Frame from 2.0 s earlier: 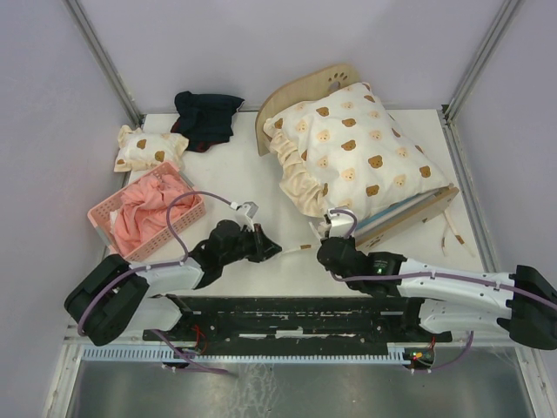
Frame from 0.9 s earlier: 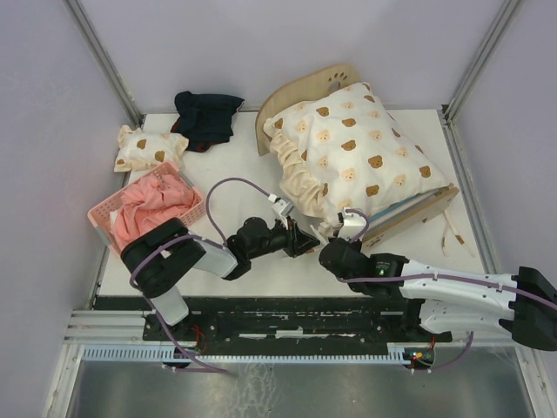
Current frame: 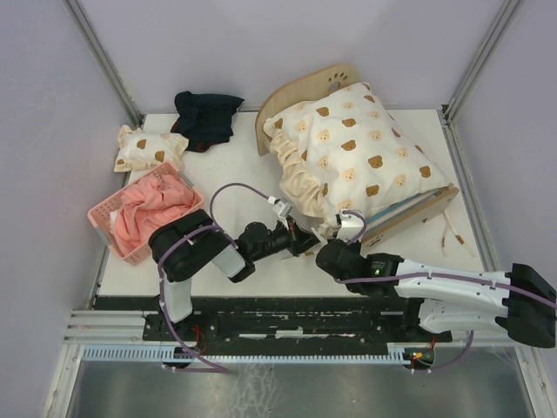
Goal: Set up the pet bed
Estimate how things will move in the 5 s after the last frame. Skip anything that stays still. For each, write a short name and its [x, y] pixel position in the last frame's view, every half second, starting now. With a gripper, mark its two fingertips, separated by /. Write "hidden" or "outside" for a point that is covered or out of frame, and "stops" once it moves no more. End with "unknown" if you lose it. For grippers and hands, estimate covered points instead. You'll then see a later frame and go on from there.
robot's left gripper: [322, 238]/[322, 238] [315, 239]/[315, 239] [315, 242]/[315, 242] [310, 242]/[311, 243] [296, 225]/[304, 226] [295, 219]/[306, 218] [305, 216]/[307, 215] [308, 216]/[308, 216] [308, 216]/[308, 216] [311, 214]/[311, 214] [324, 192]/[324, 192]
robot's right gripper: [332, 249]/[332, 249] [333, 250]/[333, 250] [330, 247]/[330, 247] [323, 239]/[323, 239] [320, 233]/[320, 233] [320, 234]/[320, 234] [320, 234]/[320, 234] [312, 259]/[316, 243] [314, 264]/[305, 251] [308, 257]/[308, 257] [322, 269]/[322, 269]

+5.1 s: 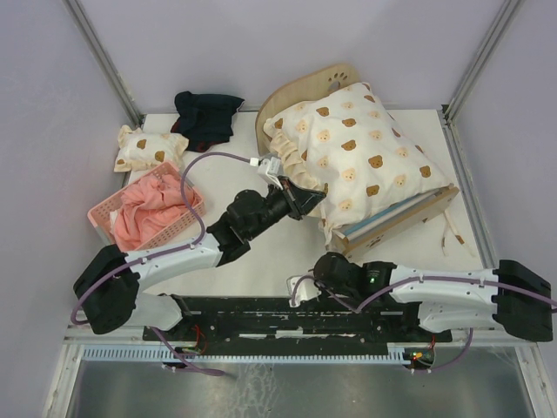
robot's left gripper: [324, 193]/[324, 193] [331, 183]/[331, 183] [333, 176]/[333, 176] [340, 170]/[340, 170] [354, 164]/[354, 164] [362, 167]/[362, 168] [329, 160]/[343, 166] [326, 196]/[334, 205] [326, 222]/[332, 230] [308, 256]/[314, 262] [287, 210]/[305, 217]
robot's right gripper: [323, 271]/[323, 271] [323, 260]/[323, 260] [342, 257]/[342, 257] [333, 270]/[333, 270] [326, 274]/[326, 274] [328, 273]/[328, 273] [335, 252]/[351, 249] [378, 236]/[396, 241] [376, 235]/[396, 240] [372, 231]/[392, 236] [375, 224]/[390, 231]

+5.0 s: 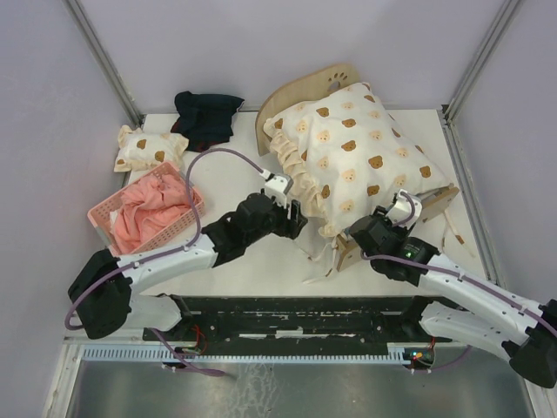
wooden pet bed frame: [354, 167] [345, 170] [332, 172] [325, 173] [323, 173] stops
large bear-print ruffled cushion: [350, 154] [341, 159] [330, 161] [323, 163] [321, 164] [319, 165] stops
robot's left gripper: [288, 211]/[305, 218] [251, 154]/[271, 156] [222, 126]/[242, 127] [239, 140]/[243, 140] [229, 161]/[234, 161] [225, 162]/[238, 161] [280, 198]/[293, 204] [309, 230]/[320, 242] [329, 238]/[338, 253] [326, 221]/[335, 233] [324, 230]/[324, 230]
robot's right gripper: [375, 224]/[390, 231] [380, 221]/[390, 224] [379, 224]/[390, 225] [395, 212]/[412, 212] [392, 184]/[412, 182] [396, 193]/[418, 196] [372, 231]/[386, 238] [379, 234]/[379, 234] [385, 236]/[385, 236] [386, 236]/[386, 236] [390, 234]/[390, 234]

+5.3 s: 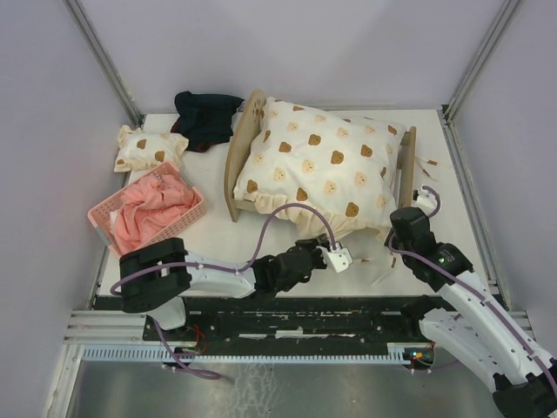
wooden pet bed frame: [320, 173] [320, 173] [320, 173] [320, 173] [320, 173] [320, 173] [320, 173] [320, 173] [323, 174] [334, 174] [340, 172]
large bear-print ruffled cushion: [319, 168] [320, 168] [321, 169] [322, 169] [323, 170] [324, 172] [324, 172] [324, 172] [325, 172] [335, 174] [341, 175]
robot's left gripper: [326, 236]/[326, 236] [325, 242]/[325, 242] [328, 241]/[328, 241] [328, 241]/[328, 241] [322, 236]/[322, 236] [318, 233]/[322, 243] [285, 184]/[305, 198] [218, 155]/[244, 160] [229, 160]/[243, 162] [248, 174]/[255, 175] [233, 182]/[257, 187]
robot's right gripper: [394, 233]/[394, 233] [400, 231]/[404, 232] [385, 240]/[393, 245] [393, 240]/[393, 240] [407, 239]/[407, 239] [411, 238]/[423, 247] [393, 234]/[419, 243] [380, 233]/[410, 239] [364, 237]/[390, 239] [344, 236]/[369, 230] [311, 232]/[329, 212]

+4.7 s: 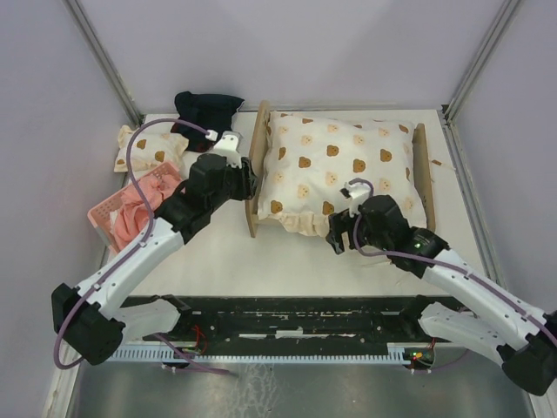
robot's left gripper: [248, 178]/[260, 180] [224, 196]/[251, 203] [211, 209]/[238, 216] [212, 213]/[238, 220] [227, 214]/[244, 220] [261, 205]/[272, 211] [279, 202]/[295, 211] [295, 202]/[295, 202] [300, 198]/[300, 198] stops
robot's right gripper: [328, 237]/[350, 225] [301, 231]/[313, 210] [288, 243]/[289, 220] [289, 219]/[289, 219] [305, 192]/[305, 192] [322, 177]/[322, 177] [325, 175]/[325, 175] [326, 175]/[326, 175] [327, 188]/[338, 177] [312, 213]/[318, 193] [306, 203]/[307, 201]

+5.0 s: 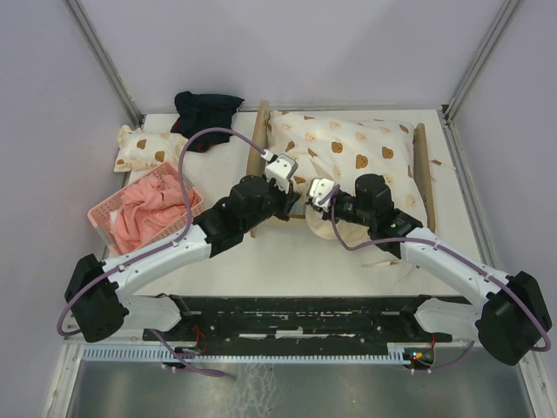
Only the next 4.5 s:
robot's left gripper: [300, 195]/[300, 195] [288, 193]/[289, 194] [283, 201]/[293, 207] [279, 208]/[292, 216] [283, 209]/[293, 216] [288, 199]/[300, 206] [293, 198]/[293, 198] [267, 189]/[267, 189] [263, 173]/[263, 173] [264, 175]/[264, 175]
robot's right gripper: [306, 202]/[307, 201] [310, 190]/[310, 190] [317, 174]/[317, 174] [324, 168]/[324, 168] [329, 164]/[329, 164] stops

